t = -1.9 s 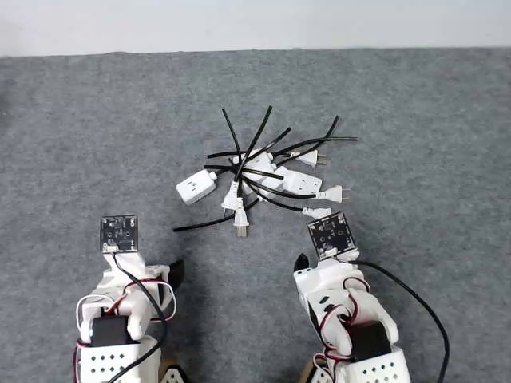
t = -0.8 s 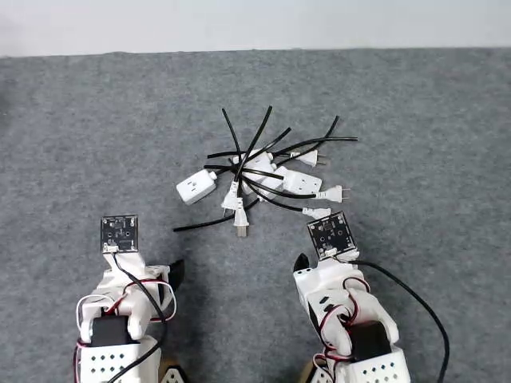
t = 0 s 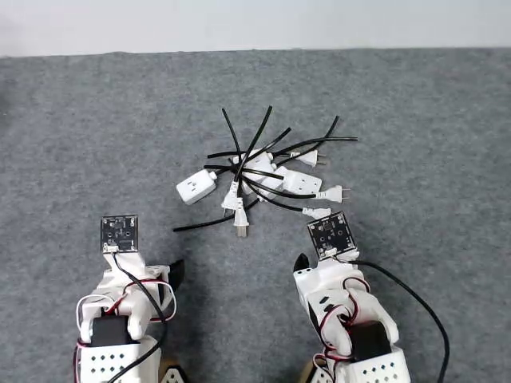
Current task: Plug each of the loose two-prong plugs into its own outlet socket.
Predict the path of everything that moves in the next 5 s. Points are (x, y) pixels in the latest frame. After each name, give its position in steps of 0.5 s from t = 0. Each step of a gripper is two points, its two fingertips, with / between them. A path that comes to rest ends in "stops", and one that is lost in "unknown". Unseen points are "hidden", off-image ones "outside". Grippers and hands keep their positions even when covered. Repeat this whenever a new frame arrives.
left gripper: (137, 267)/(181, 259) (137, 267)/(181, 259) (137, 267)/(181, 259) (137, 267)/(181, 259) (137, 267)/(181, 259) (137, 267)/(181, 259) (137, 267)/(181, 259) (141, 267)/(185, 260) (147, 259)/(193, 254) (134, 246)/(181, 240) (96, 243)/(140, 233)
right gripper: (303, 254)/(339, 244) (306, 279)/(340, 268) (306, 279)/(340, 268) (306, 279)/(340, 268) (306, 279)/(340, 268) (306, 279)/(340, 268) (306, 279)/(340, 268) (306, 279)/(340, 268) (306, 279)/(340, 268) (304, 258)/(340, 248) (332, 212)/(364, 204)

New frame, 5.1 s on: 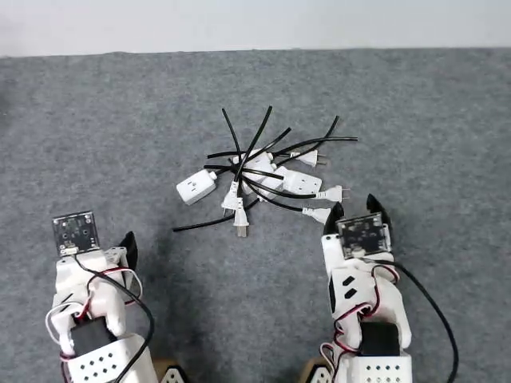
white two-prong plug with black cord: (292, 185) (292, 185) (292, 185) (292, 185) (292, 185) (290, 192) (285, 203) (292, 201) (302, 201) (363, 195) (439, 200)
white two-prong plug with black cord: (283, 197) (283, 197) (283, 197) (283, 197) (283, 197) (283, 202) (281, 206) (288, 204) (299, 205) (359, 198) (450, 213)
white two-prong plug with black cord: (238, 176) (238, 176) (238, 176) (238, 176) (238, 176) (239, 179) (241, 181) (244, 182) (252, 185) (256, 187) (256, 188)
white two-prong plug with black cord: (245, 164) (245, 164) (245, 164) (245, 164) (245, 164) (245, 164) (245, 163) (248, 164) (257, 168) stops
left gripper: (88, 243)/(131, 231) (83, 243)/(127, 232) (104, 245)/(148, 241) (108, 246)/(152, 243) stops
right gripper: (339, 202)/(370, 194) (346, 207)/(385, 195) (318, 214)/(349, 192) (313, 216)/(332, 183) (314, 219)/(327, 183) (312, 226)/(321, 195) (308, 241)/(313, 223) (317, 238)/(321, 220) (327, 239)/(331, 220) (386, 225)/(392, 208) (470, 230)/(478, 214)

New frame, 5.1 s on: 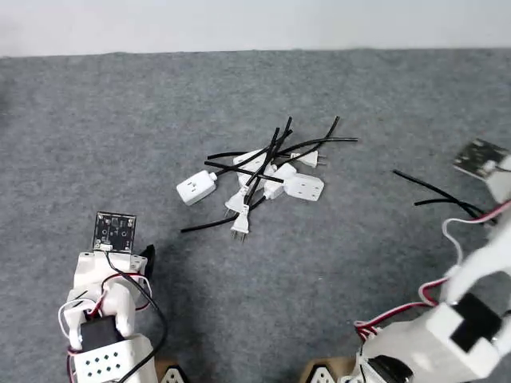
white two-prong plug with black cord: (455, 201) (449, 214) (460, 238) (465, 248) stops
white two-prong plug with black cord: (469, 217) (461, 228) (436, 229) (426, 229) stops
white outlet socket with black cord: (227, 169) (227, 169) (227, 169) (227, 169) (227, 169) (227, 169) (227, 169) (227, 169) (227, 169) (219, 167) (197, 165)
left gripper: (108, 247)/(152, 245) (108, 247)/(152, 245) (108, 247)/(152, 245) (112, 247)/(156, 246) (120, 240)/(165, 239) (145, 210)/(186, 220) (173, 176)/(206, 202) (175, 177)/(201, 207) (184, 178)/(203, 203) (183, 174)/(197, 194) (163, 171)/(177, 192)
right gripper: (489, 231)/(497, 216) (479, 246)/(488, 231) (464, 259)/(487, 239) (392, 234)/(419, 211) (333, 218)/(360, 197) (321, 226)/(350, 209) (318, 233)/(348, 219) stops

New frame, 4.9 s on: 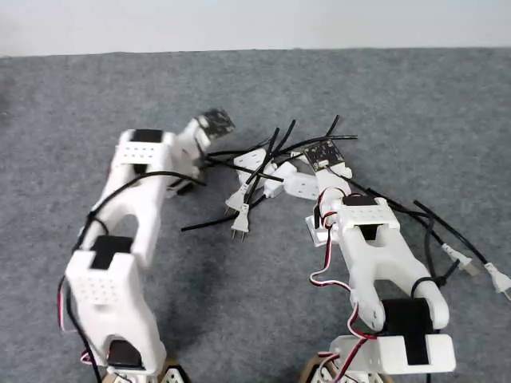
white two-prong plug with black cord: (256, 188) (256, 188) (256, 188) (256, 188) (256, 188) (256, 188) (256, 188) (257, 188) (259, 189) (260, 193) (263, 205)
white outlet socket with black cord: (209, 164) (151, 165) (109, 201) (84, 231) (77, 238) (71, 246) (67, 251) stops
white outlet socket with black cord: (271, 178) (271, 177) (271, 179) (271, 180) (271, 180) (271, 180) (271, 180) (271, 180) (271, 181) (280, 208) (283, 228)
white outlet socket with black cord: (246, 201) (246, 201) (246, 201) (246, 201) (246, 201) (246, 201) (246, 201) (246, 201) (247, 202) (250, 206) (255, 211)
left gripper: (174, 170)/(188, 191) (119, 174)/(132, 197) (81, 215)/(99, 235) (58, 250)/(83, 267) (52, 260)/(81, 277) (46, 270)/(80, 287) (42, 277)/(80, 295) (20, 274)/(56, 292) (13, 270)/(49, 288) stops
right gripper: (318, 231)/(348, 217) (318, 231)/(348, 217) (318, 231)/(348, 217) (313, 228)/(343, 213) (302, 219)/(331, 203) (290, 211)/(318, 193) (257, 197)/(283, 178) (228, 196)/(255, 176) (224, 199)/(250, 180) (235, 199)/(255, 183) (237, 210)/(256, 190)

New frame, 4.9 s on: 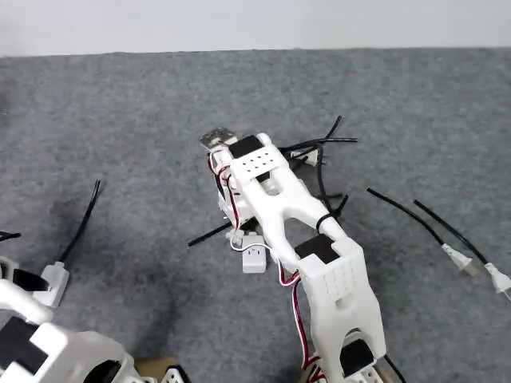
white two-prong plug with black cord: (426, 229) (426, 229) (426, 229) (426, 229) (426, 229) (426, 229) (426, 229) (426, 229) (426, 229) (438, 223) (449, 216)
white outlet socket with black cord: (283, 228) (282, 229) (282, 229) (282, 229) (280, 228) (274, 224) (267, 220) (267, 220) (267, 220) (276, 225) (285, 230)
left gripper: (13, 270)/(49, 287) (5, 271)/(38, 288) (0, 274)/(29, 290) (0, 280)/(22, 296) (15, 280)/(33, 297) (89, 253)/(117, 275) (164, 225)/(202, 254) (228, 230)/(260, 259) (239, 235)/(278, 259) (245, 240)/(274, 264) (251, 245)/(271, 269)
right gripper: (238, 209)/(257, 190) (231, 214)/(251, 188) (229, 217)/(246, 190) (236, 216)/(246, 195) (252, 213)/(257, 197) (306, 199)/(314, 185) (361, 185)/(371, 172) (438, 230)/(450, 220) (431, 233)/(444, 223) (431, 238)/(448, 226) (431, 242)/(452, 229)

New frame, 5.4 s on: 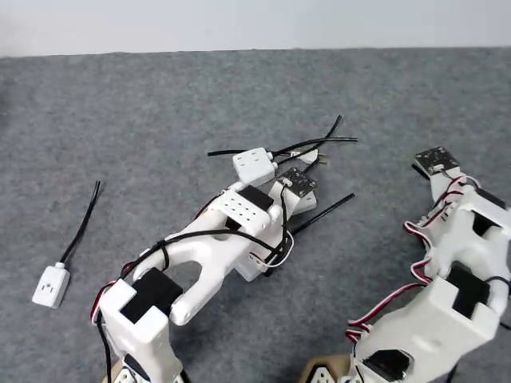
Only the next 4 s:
white two-prong plug with black cord: (271, 209) (276, 204) (256, 172) (242, 151) (247, 168) (242, 183) (241, 200) (240, 218) (240, 221)
white outlet socket with black cord: (292, 234) (295, 225) (279, 199) (263, 183) (265, 198) (254, 212) (241, 228) (229, 245) (229, 258)
left gripper: (255, 249)/(268, 274) (252, 239)/(265, 265) (231, 217)/(246, 243) (215, 202)/(233, 227) (213, 208)/(231, 234) (200, 215)/(218, 241) (191, 222)/(214, 249) (182, 229)/(211, 256) (163, 246)/(192, 276)
right gripper: (431, 246)/(455, 231) (431, 246)/(455, 231) (418, 232)/(442, 215) (382, 203)/(408, 182) (350, 183)/(377, 151) (354, 188)/(379, 146) (359, 190)/(385, 147) (363, 191)/(392, 148) (358, 206)/(392, 170)

